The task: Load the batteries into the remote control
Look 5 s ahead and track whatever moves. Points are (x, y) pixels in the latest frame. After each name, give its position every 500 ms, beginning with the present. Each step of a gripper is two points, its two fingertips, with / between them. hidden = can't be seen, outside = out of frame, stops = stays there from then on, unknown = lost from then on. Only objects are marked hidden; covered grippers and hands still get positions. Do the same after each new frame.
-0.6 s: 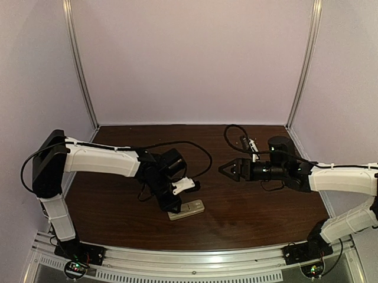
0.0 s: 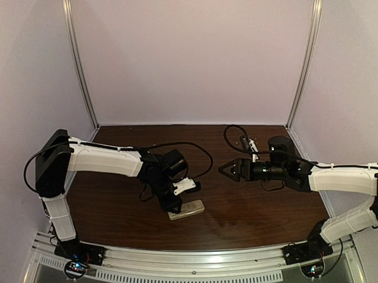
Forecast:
robot's left gripper: (176, 208)/(179, 212) (176, 206)/(179, 214) (174, 196)/(181, 209) (163, 190)/(174, 200) (167, 197)/(176, 207) (169, 201)/(177, 210) (172, 199)/(180, 209) (167, 200)/(174, 210) (166, 198)/(174, 209) (175, 189)/(184, 203) (182, 203)/(188, 215)
robot's right gripper: (219, 170)/(231, 170) (219, 170)/(231, 171) (219, 171)/(230, 172) (215, 176)/(223, 178) (214, 175)/(223, 176) (214, 178)/(224, 178) (215, 178)/(225, 179) (216, 177)/(225, 177) (215, 176)/(225, 176) (218, 170)/(228, 170) (229, 162)/(238, 164)

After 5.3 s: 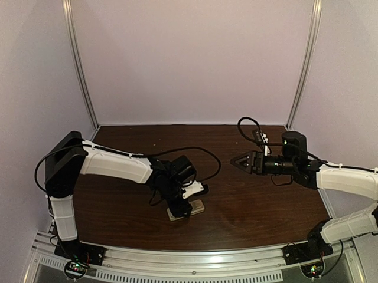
white remote control: (186, 210) (187, 199) (193, 165) (198, 160) (199, 159) (199, 161) (207, 178) (214, 199) (212, 201) stops
robot's left gripper: (183, 204)/(188, 216) (184, 204)/(188, 214) (192, 153)/(197, 163) (199, 154)/(200, 164) (200, 155)/(200, 165) (195, 150)/(195, 166) (159, 136)/(169, 148) (149, 141)/(164, 149) (135, 139)/(154, 144) (134, 140)/(152, 144) (147, 122)/(165, 123)
robot's right gripper: (231, 161)/(240, 164) (232, 162)/(240, 164) (228, 149)/(232, 146) (214, 144)/(211, 134) (202, 146)/(199, 139) (199, 145)/(198, 139) (200, 172)/(206, 167) (200, 192)/(208, 186) (195, 199)/(203, 192) (189, 201)/(204, 189) (217, 137)/(234, 134)

